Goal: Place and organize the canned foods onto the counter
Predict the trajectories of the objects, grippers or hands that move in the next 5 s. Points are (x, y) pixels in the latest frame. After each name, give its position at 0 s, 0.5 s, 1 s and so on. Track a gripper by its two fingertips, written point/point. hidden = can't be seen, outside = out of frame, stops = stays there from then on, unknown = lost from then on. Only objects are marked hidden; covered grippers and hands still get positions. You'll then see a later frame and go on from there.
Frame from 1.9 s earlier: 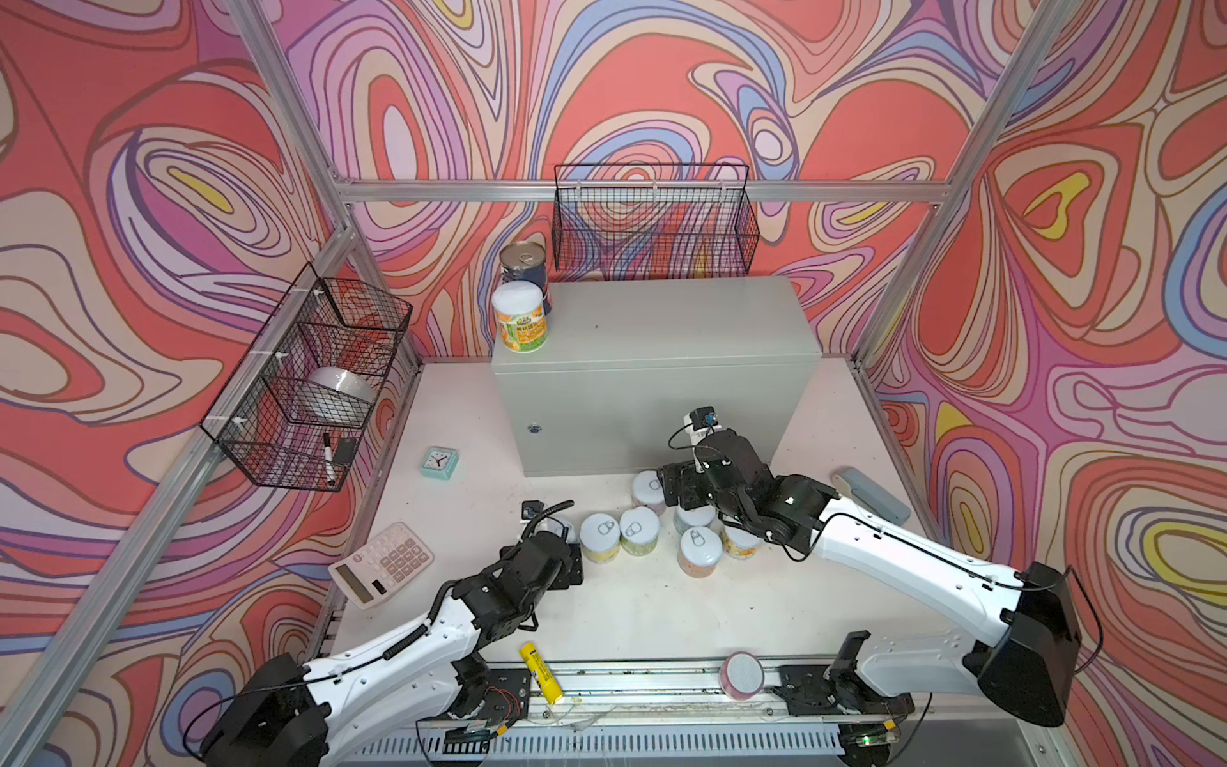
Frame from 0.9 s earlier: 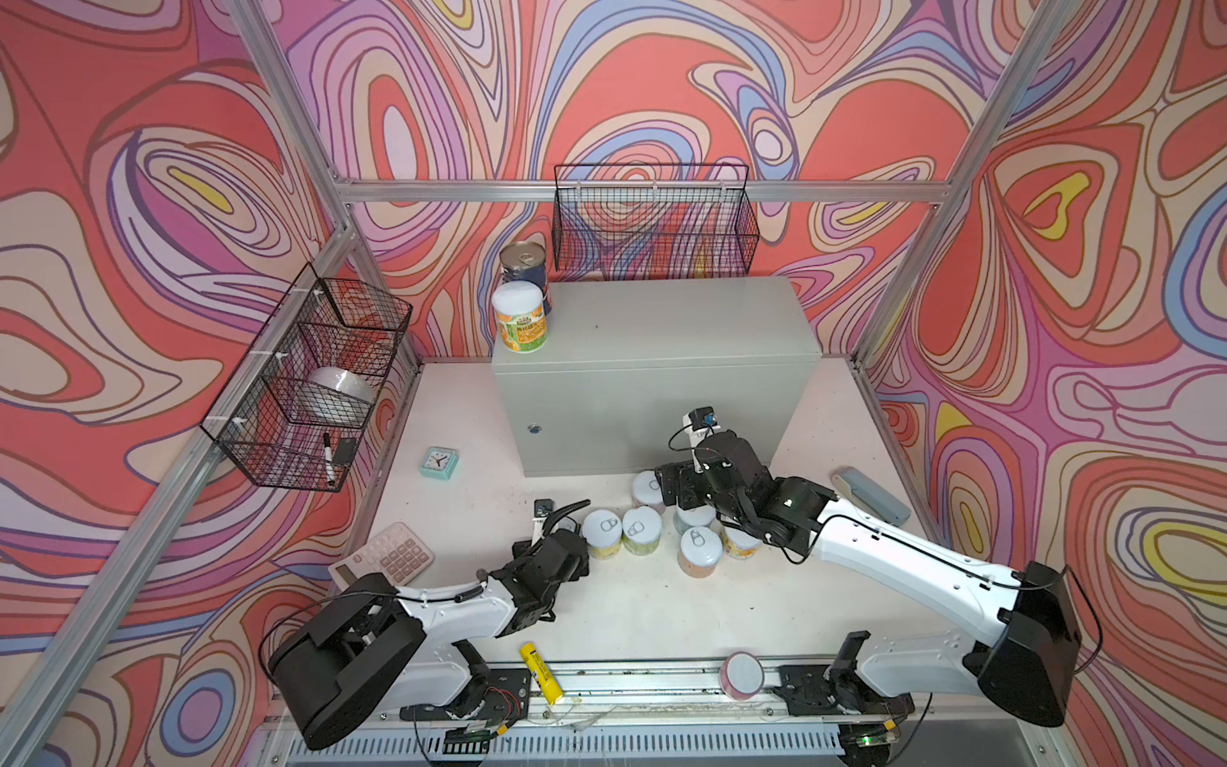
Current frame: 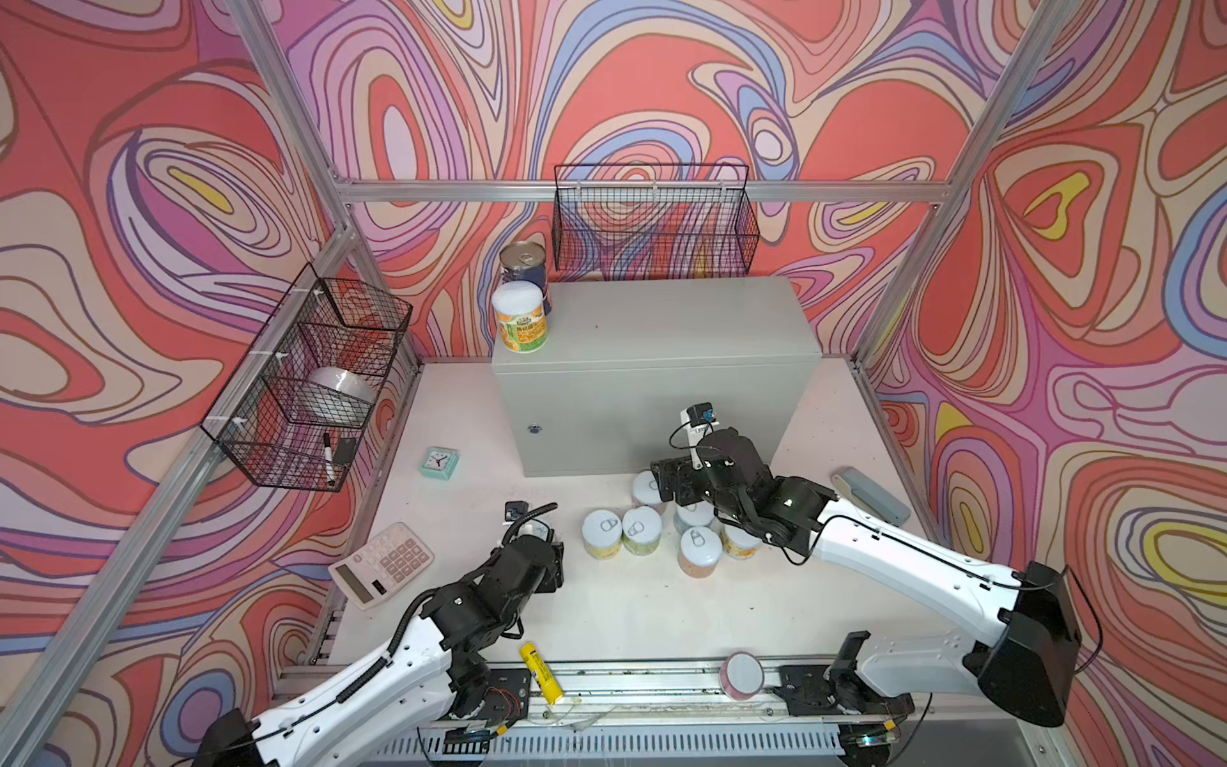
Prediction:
pink-labelled can: (541, 539) (543, 489) (571, 446) (603, 387) (642, 314) (636, 318) (629, 322) (625, 324) (625, 324) (623, 322) (615, 314)
robot's left gripper: (523, 547)/(559, 546) (534, 495)/(574, 497) (551, 456)/(593, 463) (596, 397)/(638, 409) (624, 328)/(666, 338) (611, 327)/(650, 337) (605, 321)/(657, 331) (592, 293)/(652, 303) (544, 334)/(608, 346) (533, 424)/(589, 437) (537, 450)/(590, 459)
robot's right gripper: (652, 466)/(694, 455) (654, 447)/(698, 437) (649, 414)/(696, 403) (681, 389)/(728, 384) (704, 356)/(754, 355) (700, 344)/(751, 344) (690, 344)/(740, 342) (683, 334)/(731, 330) (652, 337)/(691, 328) (630, 332)/(666, 318) (607, 331)/(638, 318)

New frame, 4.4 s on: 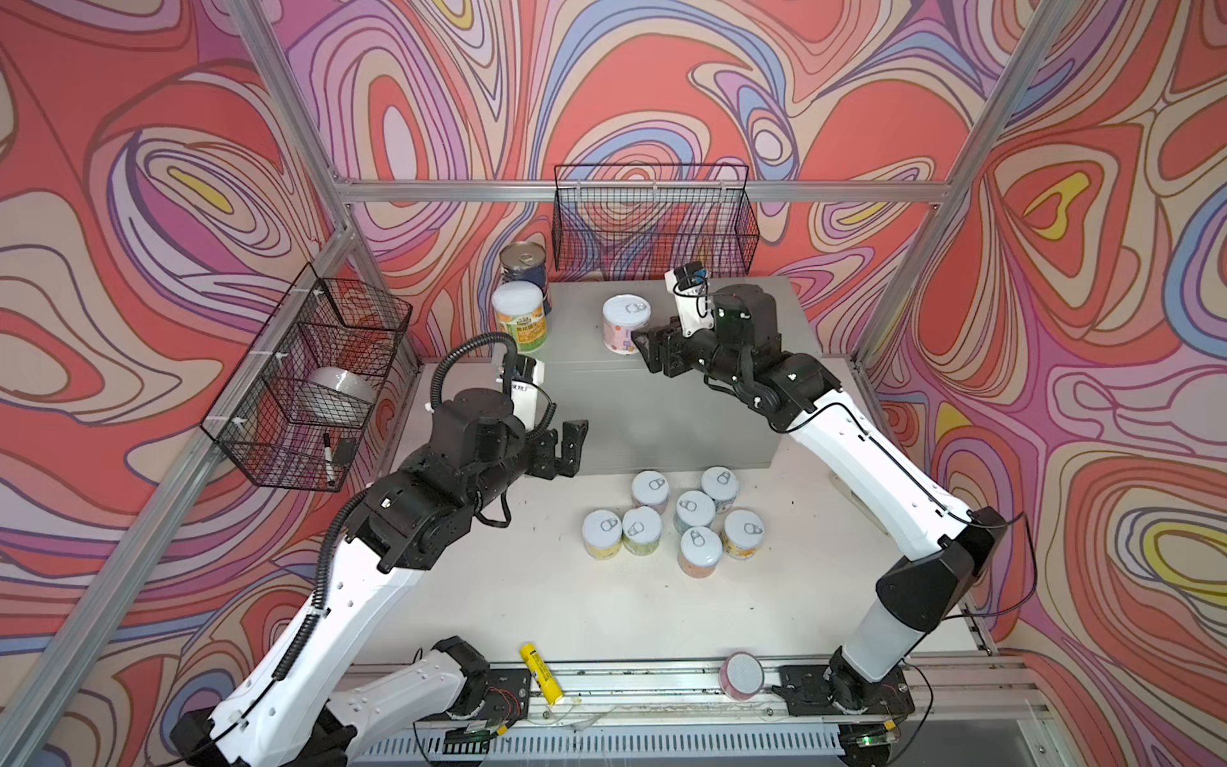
pink-labelled can: (625, 324) (617, 316) (599, 304) (585, 295) stops
robot's left gripper: (529, 412)/(586, 424) (536, 443)/(590, 454) (539, 454)/(590, 462) (536, 460)/(586, 467) (536, 467)/(586, 473) (536, 469)/(586, 476) (525, 473)/(579, 477) (544, 487)/(596, 500) (550, 525)/(599, 538) (560, 539)/(607, 552) (569, 538)/(614, 550)
robot's right gripper: (634, 335)/(670, 322) (610, 334)/(642, 321) (594, 320)/(622, 309) (582, 308)/(608, 299) (578, 302)/(602, 295) (575, 297)/(600, 291) (599, 300)/(637, 290) (616, 376)/(665, 350) (652, 449)/(696, 430) (661, 489)/(703, 474) (656, 490)/(698, 475)

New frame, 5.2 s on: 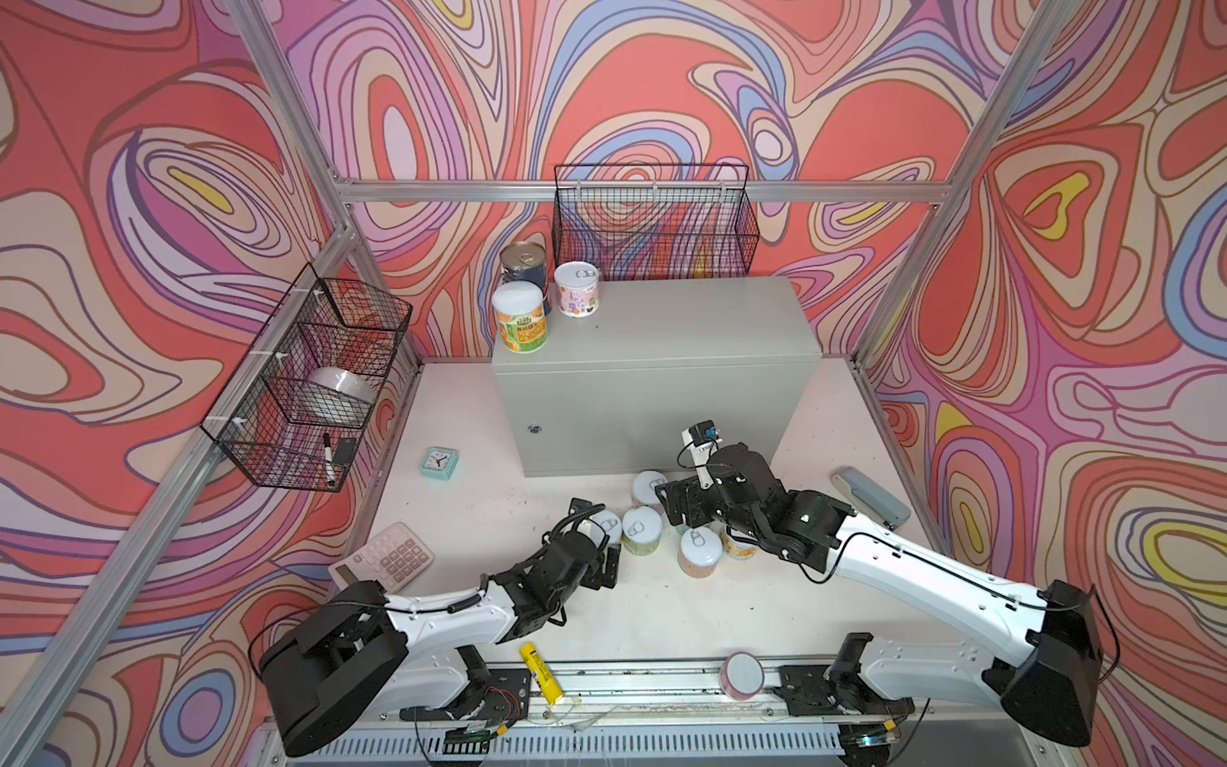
yellow-labelled can: (602, 533) (602, 533) (601, 529) (600, 525) (591, 527) (595, 475) (603, 415) (616, 339) (615, 320) stops
robot's left gripper: (574, 535)/(619, 548) (580, 531)/(625, 542) (576, 525)/(621, 532) (583, 520)/(620, 525) (574, 525)/(608, 531) (577, 481)/(616, 489) (593, 424)/(636, 437) (597, 349)/(642, 363) (605, 329)/(647, 340) (605, 321)/(645, 330) (603, 314)/(643, 322)
robot's right gripper: (656, 490)/(698, 475) (659, 487)/(701, 473) (658, 484)/(699, 470) (659, 486)/(699, 473) (656, 484)/(696, 472) (662, 450)/(703, 442) (679, 407)/(722, 401) (693, 374)/(738, 370) (691, 348)/(737, 345) stops

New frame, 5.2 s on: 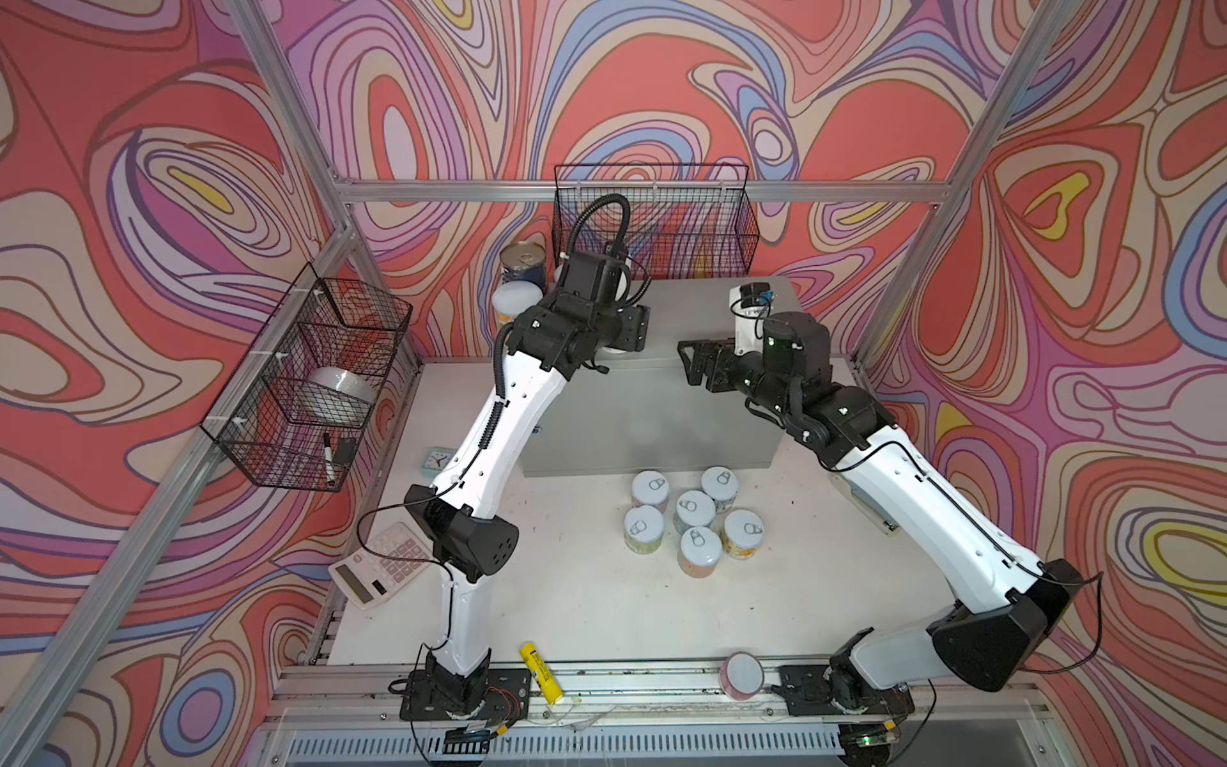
yellow-labelled can: (617, 324) (617, 324) (617, 324) (617, 324) (617, 324) (608, 322) (593, 318) (585, 316) (585, 316) (585, 316) (572, 320)
robot's left gripper: (605, 313)/(645, 321) (603, 306)/(656, 316) (584, 273)/(644, 283) (549, 353)/(610, 370) (572, 441)/(623, 457) (562, 467)/(611, 479) (556, 474)/(606, 486) (554, 477)/(603, 489) stops
robot's right gripper: (680, 345)/(726, 342) (679, 341)/(725, 339) (671, 337)/(714, 334) (658, 329)/(699, 327) (651, 329)/(691, 326) (638, 328)/(679, 323) (606, 329)/(647, 321) (607, 329)/(648, 321) (620, 316)/(663, 310) (610, 313)/(652, 305) (596, 315)/(637, 306)

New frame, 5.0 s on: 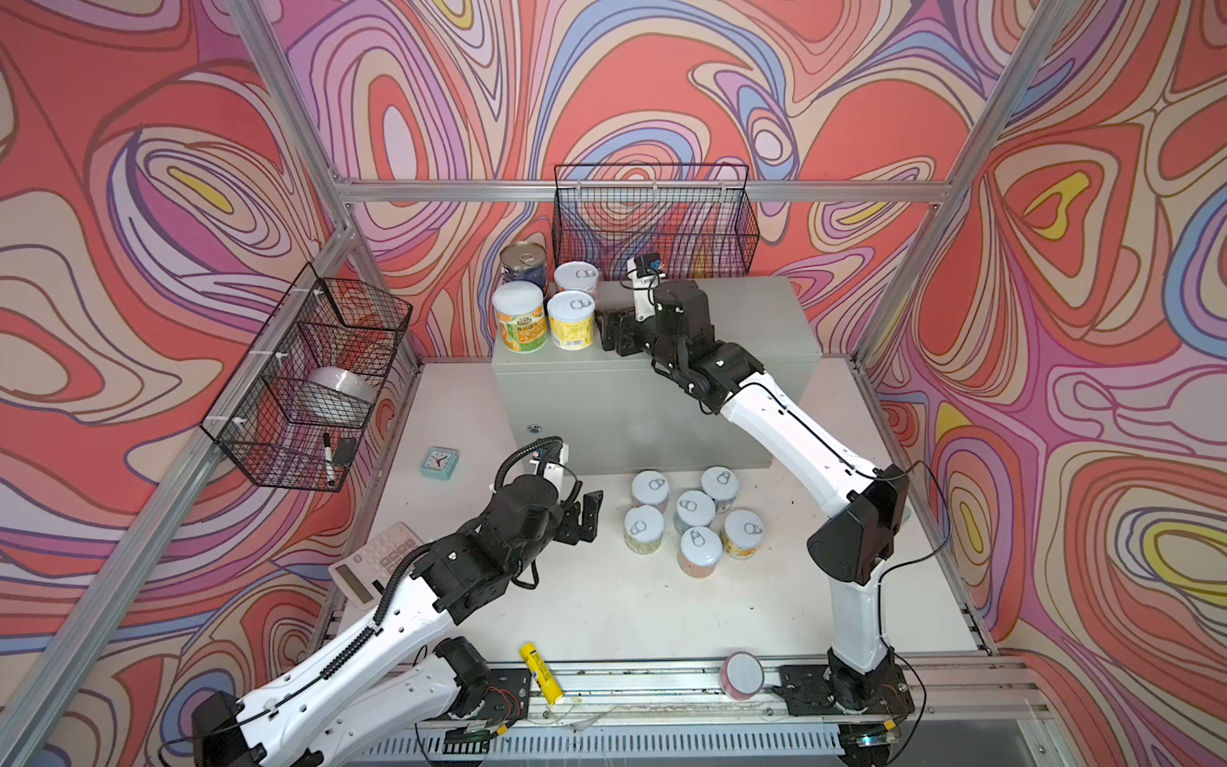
light green-labelled can: (642, 529) (642, 529) (642, 529) (642, 529) (642, 529) (642, 529) (642, 528) (643, 525) (644, 523) (644, 515) (646, 471)
robot's left gripper: (552, 483)/(601, 494) (556, 491)/(606, 501) (579, 511)/(627, 529) (605, 528)/(649, 549) (619, 526)/(663, 547) (625, 520)/(669, 538) (625, 516)/(668, 531) (629, 510)/(670, 524) (636, 510)/(667, 521) (626, 517)/(659, 530) (630, 473)/(668, 492)
robot's right gripper: (596, 315)/(638, 306) (651, 345)/(696, 337) (704, 453)/(749, 444) (701, 511)/(745, 502) (698, 511)/(741, 503) (692, 511)/(734, 502) (688, 509)/(730, 500) (684, 509)/(726, 498) (681, 508)/(722, 496) (676, 501)/(717, 489) (687, 453)/(730, 448)

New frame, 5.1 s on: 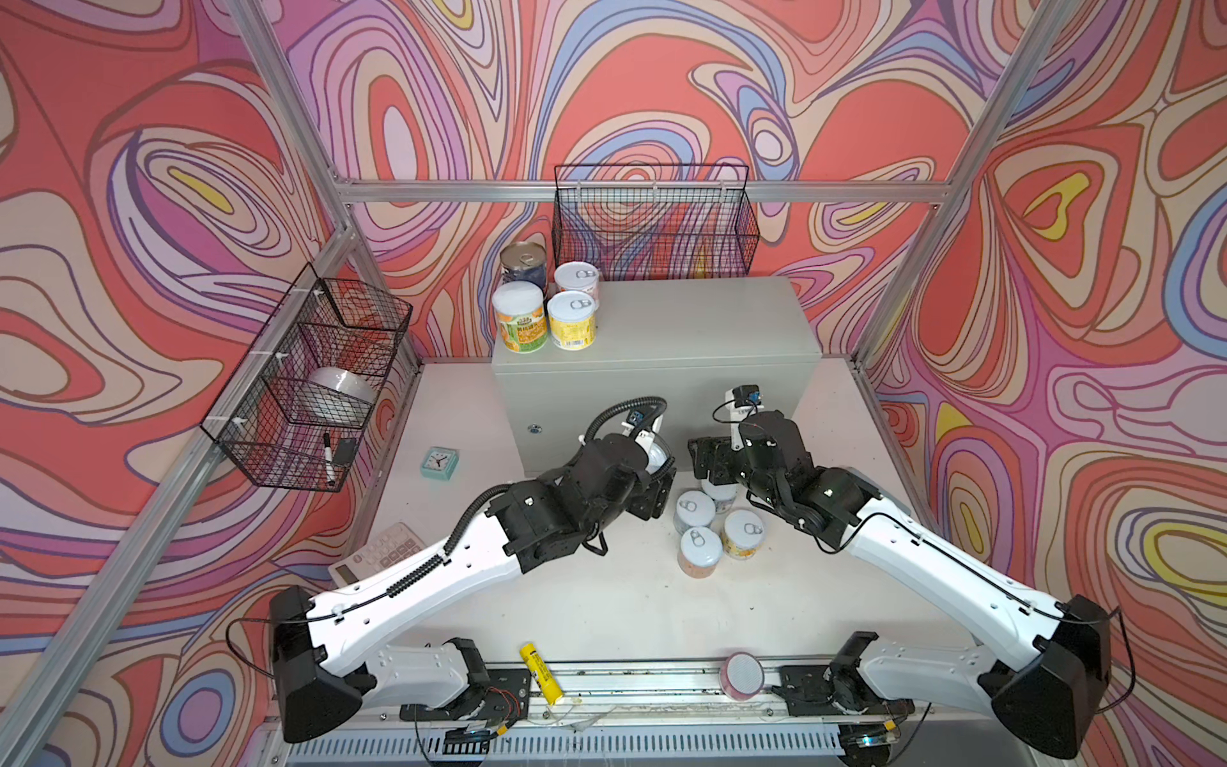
light green-labelled can: (646, 462) (660, 364) (656, 316) (654, 314) (654, 317) (654, 320) (654, 320) (654, 320) (650, 317) (646, 313) (631, 301)
robot's left gripper: (633, 452)/(673, 471) (639, 360)/(683, 380) (641, 326)/(682, 340) (639, 314)/(679, 323) (639, 309)/(683, 318) (638, 296)/(692, 306) (612, 256)/(674, 268) (611, 370)/(670, 396) (571, 450)/(624, 471) (573, 462)/(624, 480) (575, 468)/(624, 485)
robot's right gripper: (690, 443)/(732, 439) (705, 408)/(750, 407) (719, 380)/(767, 380) (718, 352)/(768, 351) (706, 352)/(756, 350) (694, 354)/(739, 349) (682, 350)/(719, 342) (660, 344)/(695, 335) (651, 338)/(685, 328) (638, 329)/(667, 320) (624, 319)/(653, 310)

